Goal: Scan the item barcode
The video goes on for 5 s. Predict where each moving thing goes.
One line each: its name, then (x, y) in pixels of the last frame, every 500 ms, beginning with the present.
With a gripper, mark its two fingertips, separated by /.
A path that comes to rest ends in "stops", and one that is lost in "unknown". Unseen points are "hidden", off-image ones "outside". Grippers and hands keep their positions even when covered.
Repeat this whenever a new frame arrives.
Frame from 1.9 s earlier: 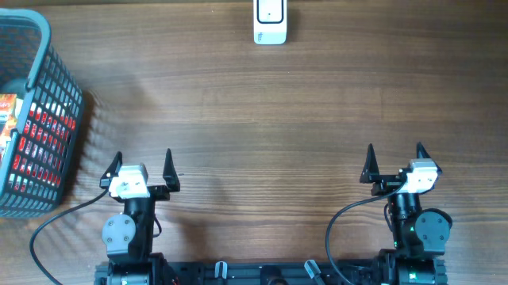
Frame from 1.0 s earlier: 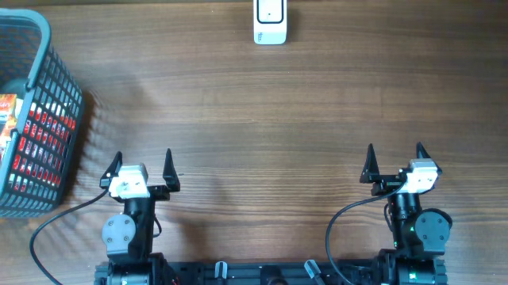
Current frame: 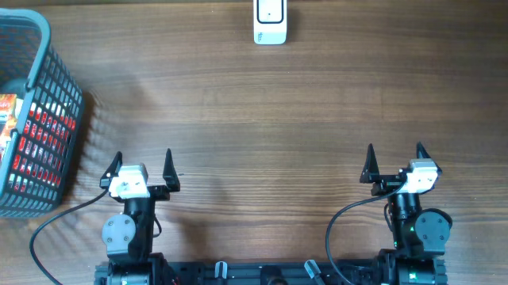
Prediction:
robot's left gripper: (122, 153)/(166, 150) (122, 153)/(166, 150) (122, 153)/(166, 150) (177, 149)/(211, 171) (180, 149)/(214, 185) (143, 103)/(186, 130) (93, 68)/(145, 71) outside outside outside outside

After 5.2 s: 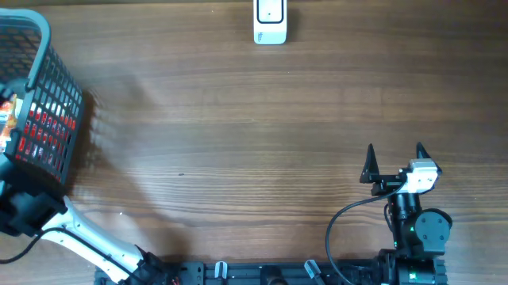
red Hacks candy bag: (41, 146) (41, 146) (41, 146) (40, 146) hidden hidden (22, 41) (146, 111) (164, 121) stops
robot's left gripper: outside/(13, 105) (25, 156)/(51, 129) (32, 162)/(60, 133) (42, 147)/(47, 142) (36, 138)/(37, 138) outside outside (137, 43)/(137, 43) (142, 64)/(172, 51) outside/(14, 29) outside

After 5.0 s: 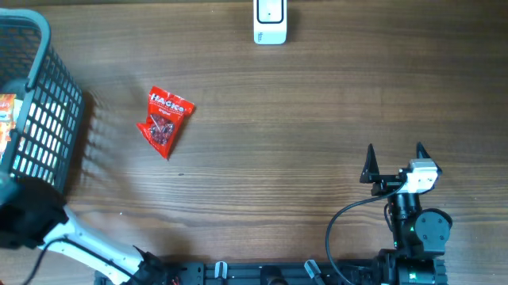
small orange and white pack: (6, 132) (6, 132) (11, 132) (18, 131) (23, 131) (24, 131) (24, 131) hidden hidden hidden (2, 74)
robot's left gripper: outside outside/(12, 112) (0, 152)/(24, 120) (16, 141)/(18, 139) (8, 161)/(34, 130) (0, 137)/(32, 107) (9, 152)/(43, 126) (19, 158)/(50, 134) (32, 144)/(33, 143) (13, 132)/(14, 131) outside

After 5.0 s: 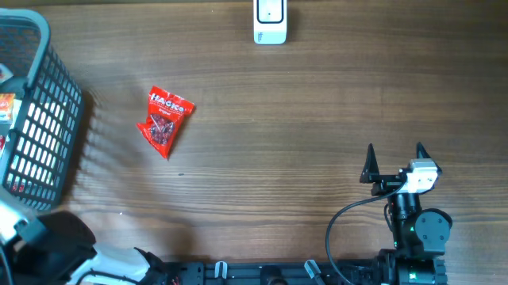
small orange and white pack: (2, 74) (112, 80) (221, 87) (223, 119) stops
robot's left gripper: outside (140, 54)/(142, 53) (220, 97)/(222, 96) (207, 127)/(236, 118) (172, 81)/(209, 66) outside/(25, 17) outside outside/(7, 116) outside/(31, 123) (5, 145)/(38, 122) (25, 143)/(38, 135)

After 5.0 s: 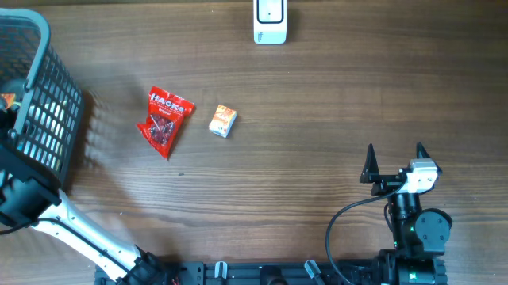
white plastic pouch: (38, 140) (33, 137) (10, 113) hidden (62, 51) (202, 76) (255, 118) (254, 125) (252, 130) stops
robot's left gripper: (25, 143)/(38, 135) (31, 139)/(31, 139) outside outside (48, 35)/(49, 35) (207, 71)/(207, 71) (250, 114)/(250, 114) (235, 119)/(258, 114) (118, 57)/(158, 35) outside outside

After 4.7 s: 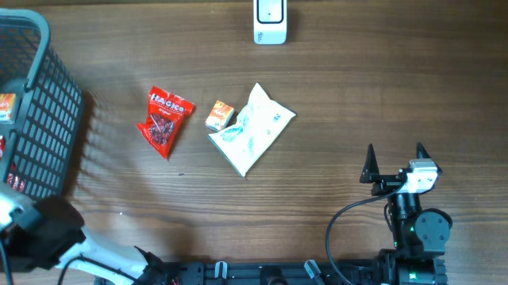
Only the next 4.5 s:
robot's left gripper: outside outside/(0, 127) outside/(22, 146) outside/(20, 151) (14, 129)/(49, 112) outside/(34, 103) outside/(32, 91) outside/(32, 94) outside/(31, 102) outside/(25, 114)

